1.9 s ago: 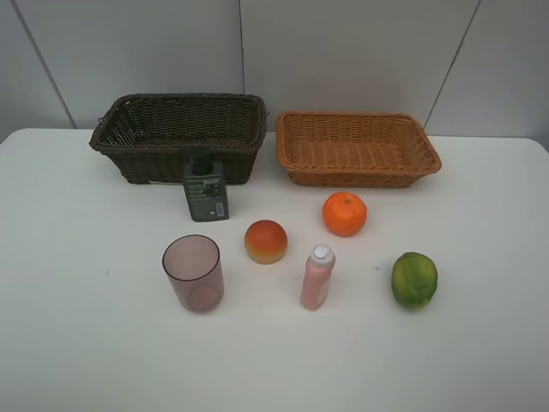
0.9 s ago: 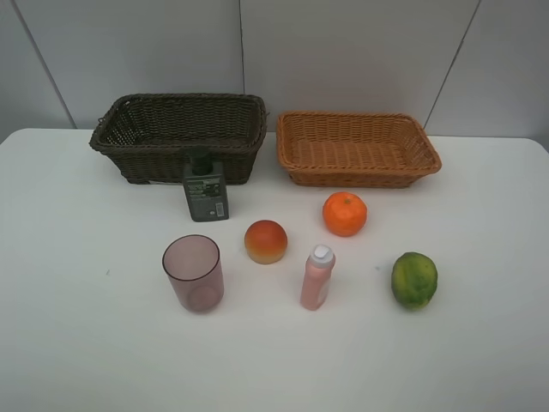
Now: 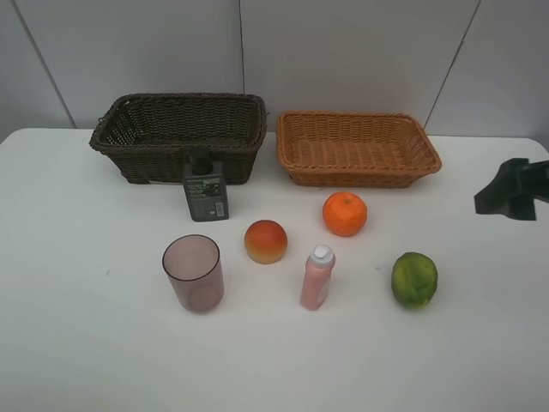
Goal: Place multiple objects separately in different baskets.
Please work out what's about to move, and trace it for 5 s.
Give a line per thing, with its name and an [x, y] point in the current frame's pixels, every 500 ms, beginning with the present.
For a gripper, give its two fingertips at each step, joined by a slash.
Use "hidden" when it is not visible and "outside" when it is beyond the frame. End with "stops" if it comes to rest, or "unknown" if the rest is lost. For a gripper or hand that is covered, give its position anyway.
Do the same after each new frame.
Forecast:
green mango: [414, 281] [414, 281] [414, 281] [414, 281] [414, 281] [415, 280] [418, 242] [415, 155] [388, 149] [370, 147] [374, 146]
black robot gripper: [478, 213]/[546, 209] [412, 238]/[479, 235] [394, 262]/[460, 264] [385, 275]/[448, 279] [385, 284]/[438, 282] [386, 287]/[437, 282] [389, 250]/[440, 243] [388, 166]/[436, 155] [366, 157]/[406, 148] [350, 151]/[387, 144] [346, 138]/[395, 128]

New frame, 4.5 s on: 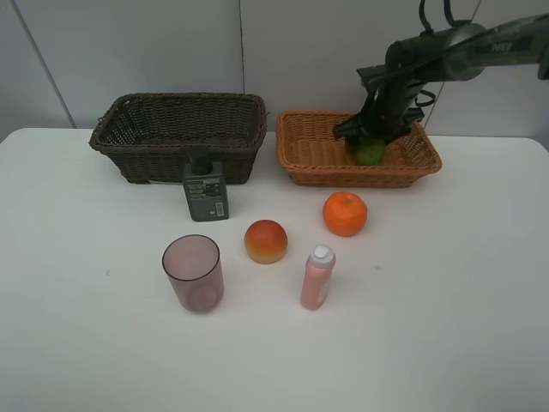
black robot gripper: [350, 152]/[387, 145] [346, 138]/[395, 129] [340, 148]/[396, 142] [333, 165]/[392, 164] [326, 184]/[385, 184] [319, 204]/[377, 205] [313, 218]/[370, 218] [311, 225]/[366, 224] [317, 225]/[362, 224] [318, 225]/[363, 224] [325, 223]/[372, 220]

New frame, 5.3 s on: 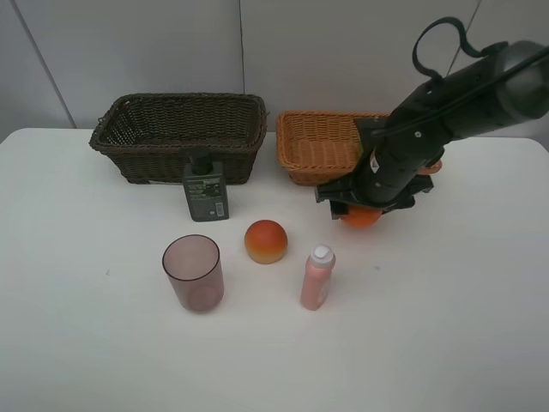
orange: [360, 207] [352, 174] [344, 141] [334, 134] [325, 144] stops
black robot gripper: [335, 219]/[383, 214] [327, 185]/[374, 180] [320, 151]/[365, 147] [311, 143]/[353, 140] [304, 150]/[349, 145] [304, 158]/[356, 152] [308, 175]/[368, 165] [304, 201]/[372, 191] [289, 226]/[365, 226] [277, 239]/[356, 249] [274, 260]/[353, 273]

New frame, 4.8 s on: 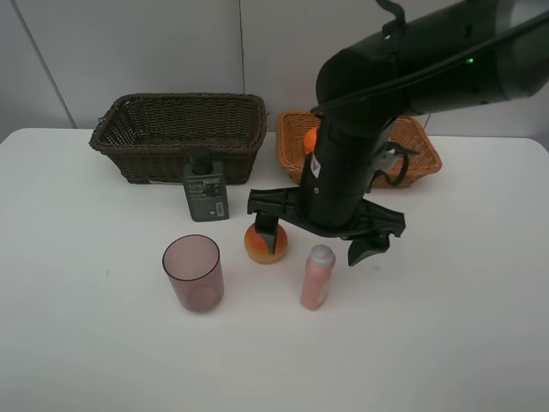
pink bottle with white cap: [317, 277] [317, 277] [317, 277] [317, 275] [312, 260] [283, 186] [255, 147] [238, 142] [225, 139] [230, 143] [234, 146]
black robot gripper: [271, 253]/[351, 265] [278, 271]/[355, 286] [285, 286]/[345, 297] [301, 288]/[330, 293] [299, 275]/[327, 275] [276, 202]/[303, 192] [248, 159]/[272, 150] [229, 151]/[252, 145] [215, 142]/[236, 138] [220, 132]/[248, 124] [229, 128]/[258, 116]

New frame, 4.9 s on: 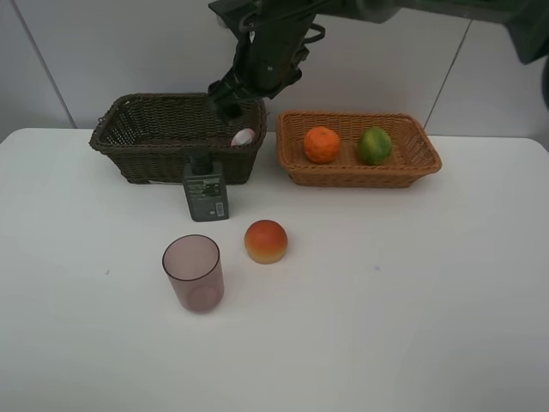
round reddish-golden bun: [266, 241] [266, 241] [266, 241] [266, 241] [266, 241] [266, 242] [266, 243] [267, 245] [264, 228] [279, 191] [328, 146]
black robot gripper: [225, 123]/[257, 113] [251, 158]/[260, 133] [274, 193]/[277, 163] [284, 228]/[276, 195] [281, 250]/[273, 215] [275, 264]/[270, 228] [273, 265]/[269, 230] [272, 267]/[269, 232] [265, 250]/[269, 216] [267, 209]/[291, 183] [309, 156]/[346, 143]

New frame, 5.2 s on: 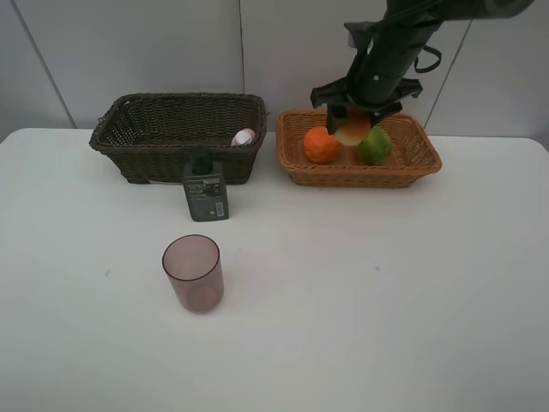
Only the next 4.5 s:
round reddish-golden bun: [352, 128] [353, 140] [353, 151] [353, 159] stops
black robot gripper: [331, 134]/[371, 126] [332, 139]/[375, 134] [330, 140]/[379, 134] [361, 138]/[420, 135] [457, 134]/[534, 137] outside outside outside outside outside

